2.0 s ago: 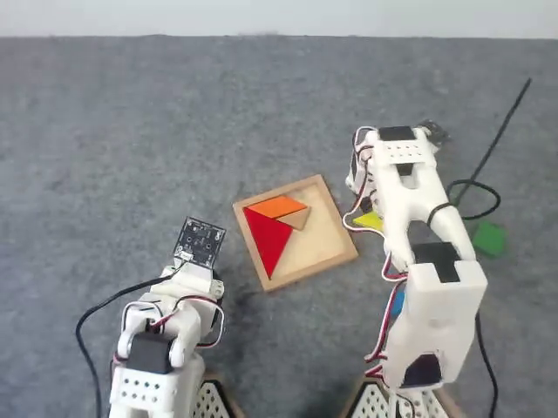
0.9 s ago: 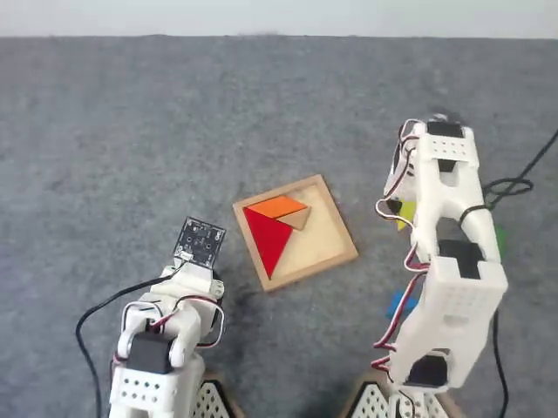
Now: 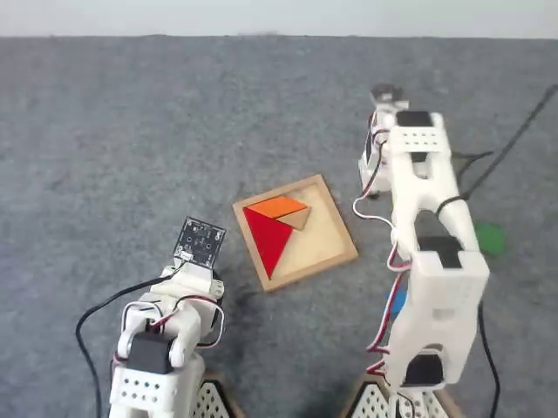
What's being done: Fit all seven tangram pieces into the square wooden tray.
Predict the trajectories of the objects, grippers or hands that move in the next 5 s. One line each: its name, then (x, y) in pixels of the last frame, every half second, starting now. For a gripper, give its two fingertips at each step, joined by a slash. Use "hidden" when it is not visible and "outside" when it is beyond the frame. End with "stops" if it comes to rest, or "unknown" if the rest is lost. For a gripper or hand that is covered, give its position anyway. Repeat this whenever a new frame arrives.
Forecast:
large yellow triangle: hidden (412, 200) (403, 200) (391, 200) (380, 199) stops
right gripper: (392, 199)/(424, 197) (392, 204)/(424, 198) (386, 207)/(415, 196) (377, 209)/(404, 193) (369, 212)/(392, 190) (369, 212)/(391, 190) (369, 211)/(393, 189) (372, 211)/(397, 190) stops

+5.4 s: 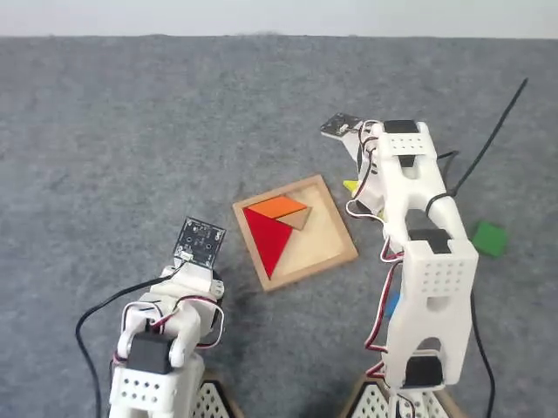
large yellow triangle: (380, 199) (380, 199) (380, 199) (379, 199) (372, 198) (342, 200) (316, 236) (312, 236) (305, 245) (302, 251) (301, 255)
right gripper: (371, 214)/(393, 189) (369, 212)/(391, 189) (369, 212)/(391, 189) (369, 211)/(391, 189) (363, 210)/(385, 187) (336, 214)/(353, 189) (314, 252)/(324, 223) (310, 251)/(318, 222) (309, 259)/(309, 229) (309, 266)/(304, 235) (310, 268)/(303, 234)

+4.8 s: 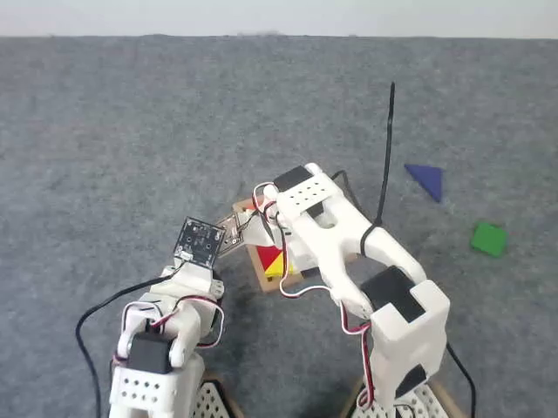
right gripper: (310, 271)/(301, 239) (311, 255)/(309, 222) (313, 235)/(324, 209) (320, 234)/(337, 212) (329, 237)/(349, 220) (346, 240)/(369, 227) (396, 236)/(421, 233) (445, 232)/(473, 239) (463, 228)/(496, 241) (463, 228)/(497, 242) (453, 226)/(485, 237)

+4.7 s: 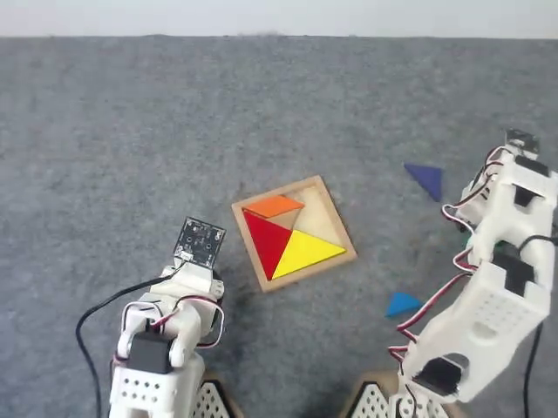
green square: (482, 238) hidden hidden hidden hidden (467, 237) (433, 225) hidden hidden hidden (310, 221)
right gripper: (464, 229)/(497, 243) (446, 225)/(478, 232) (442, 226)/(473, 233) (446, 228)/(480, 238) (445, 230)/(481, 241) (451, 231)/(482, 242) (419, 223)/(448, 226) (336, 227)/(359, 213) (307, 233)/(325, 213) (308, 229)/(326, 208) (319, 207)/(341, 191)

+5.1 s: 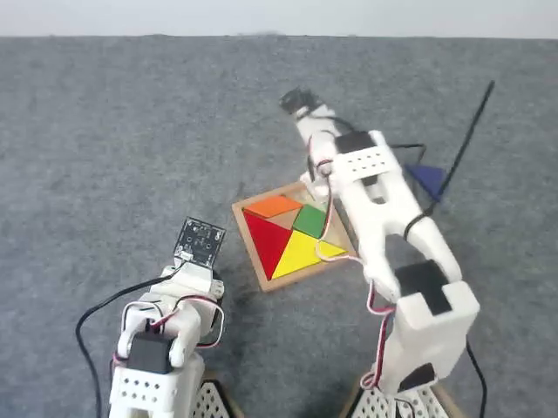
dark purple triangle: (428, 179) (428, 179) (428, 179) (428, 179) (428, 179) (428, 179) hidden hidden hidden hidden (417, 196)
right gripper: (322, 203)/(344, 188) (315, 212)/(333, 198) (310, 218)/(326, 204) (339, 230)/(359, 219) (386, 241)/(409, 235) (399, 233)/(423, 225) (409, 205)/(434, 186) (414, 193)/(437, 171) (414, 193)/(436, 172) (406, 193)/(432, 175) (396, 196)/(424, 182)

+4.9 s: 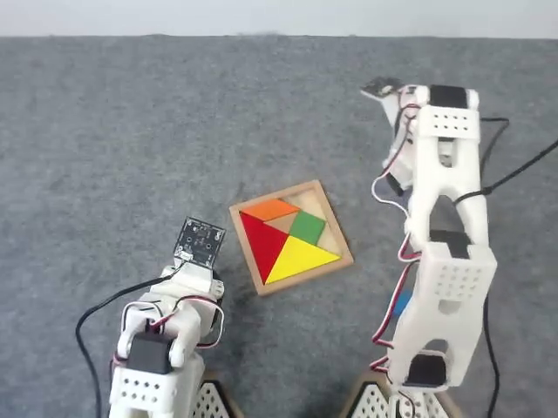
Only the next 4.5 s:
dark purple triangle: (421, 191) (398, 216) (384, 225) (377, 222) (376, 227) (380, 236) (383, 245) hidden hidden (408, 242)
right gripper: (400, 192)/(428, 178) (382, 212)/(406, 200) (370, 219)/(394, 211) (361, 219)/(385, 214) (362, 223)/(387, 220) (370, 230)/(396, 229) (378, 237)/(405, 238) (366, 242)/(392, 239) (360, 242)/(384, 238) (375, 239)/(399, 236)

